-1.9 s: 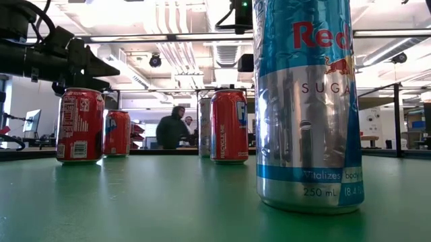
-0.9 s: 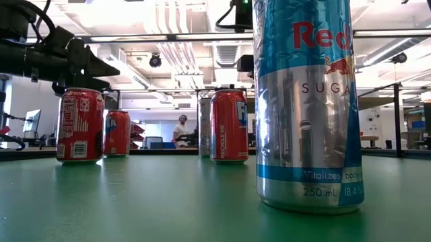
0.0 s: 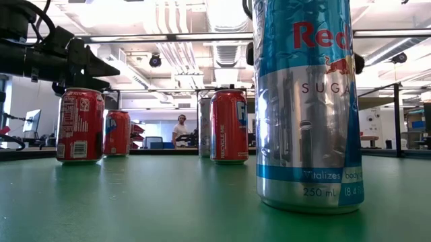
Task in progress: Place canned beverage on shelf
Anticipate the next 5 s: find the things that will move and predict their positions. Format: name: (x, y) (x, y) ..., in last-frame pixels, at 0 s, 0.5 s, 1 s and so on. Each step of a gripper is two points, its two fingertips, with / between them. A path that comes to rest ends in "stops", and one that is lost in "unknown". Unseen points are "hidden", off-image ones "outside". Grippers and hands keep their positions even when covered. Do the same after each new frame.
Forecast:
robot's right gripper: (269, 100)/(308, 104) (268, 114)/(306, 117) (270, 114)/(300, 118) (276, 101)/(300, 102) (281, 57)/(304, 59) (295, 58)/(315, 58) (306, 73)/(323, 72) (302, 81)/(318, 80) stops

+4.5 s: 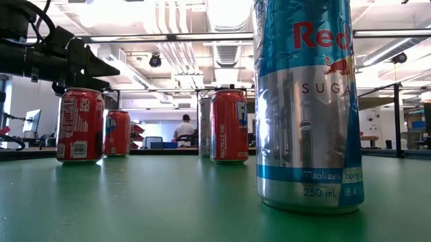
robot's right gripper: (304, 82)/(319, 81) (302, 83)/(320, 82) (299, 80)/(323, 78) (286, 71)/(316, 71) (273, 61)/(309, 65) (278, 46)/(327, 57) (270, 21)/(330, 49) outside/(315, 15) outside/(345, 1) outside outside/(325, 26)

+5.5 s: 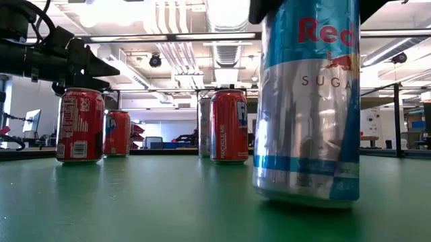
blue and silver Red Bull can: (309, 87) (306, 95) (304, 103) (301, 111) (299, 121) (295, 122) (293, 125) stops
robot's right gripper: (264, 8)/(312, 42) (274, 27)/(311, 37) (283, 80)/(308, 81) (285, 100)/(309, 102) (282, 109)/(304, 111) (278, 108)/(301, 111) (270, 96)/(306, 101) (254, 53)/(289, 65) (215, 61)/(252, 72) (205, 75)/(244, 83) (213, 89)/(252, 96)

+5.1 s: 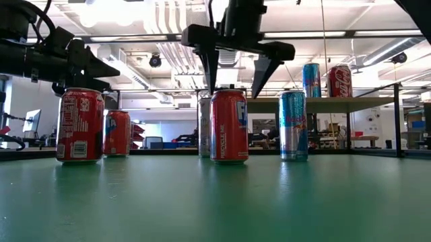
red Fanta can: (229, 126) (231, 126) (232, 126) (259, 122) (287, 117) (300, 114) (304, 118) (324, 118) stops
robot's right gripper: (213, 90)/(252, 96) (212, 105)/(248, 110) (208, 110)/(244, 116) (224, 111)/(256, 115) (274, 105)/(311, 102) (288, 100)/(324, 97) (293, 106)/(330, 103) (309, 107)/(355, 99) (299, 108)/(359, 98) (293, 102)/(351, 91) (291, 108)/(348, 99)

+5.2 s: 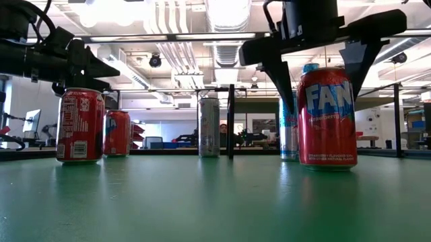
red Fanta can: (327, 119) (315, 119) (303, 120) (292, 120) (288, 121) (284, 122) (284, 122) (284, 122) (283, 112) (284, 92) (289, 82)
robot's right gripper: (294, 109)/(349, 100) (284, 107)/(330, 104) (254, 106)/(295, 107) (269, 110)/(307, 106) (262, 111)/(300, 108) (255, 106)/(306, 105) (260, 96)/(310, 101) (255, 108)/(303, 117) (263, 111)/(298, 116) (261, 57)/(296, 64) (265, 41)/(292, 47)

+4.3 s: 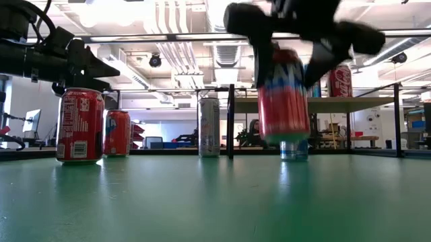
red Fanta can: (283, 95) (287, 86) (291, 76) (294, 69) (290, 76) (287, 81) (285, 84) stops
robot's right gripper: (263, 85)/(299, 90) (256, 37)/(287, 45) (279, 54)/(304, 55) (281, 69)/(303, 68) (280, 70)/(301, 70) (278, 80)/(297, 81) (276, 84)/(295, 84) (276, 85)/(295, 85) (274, 85)/(295, 85) (274, 85)/(297, 84) (275, 78)/(301, 77)

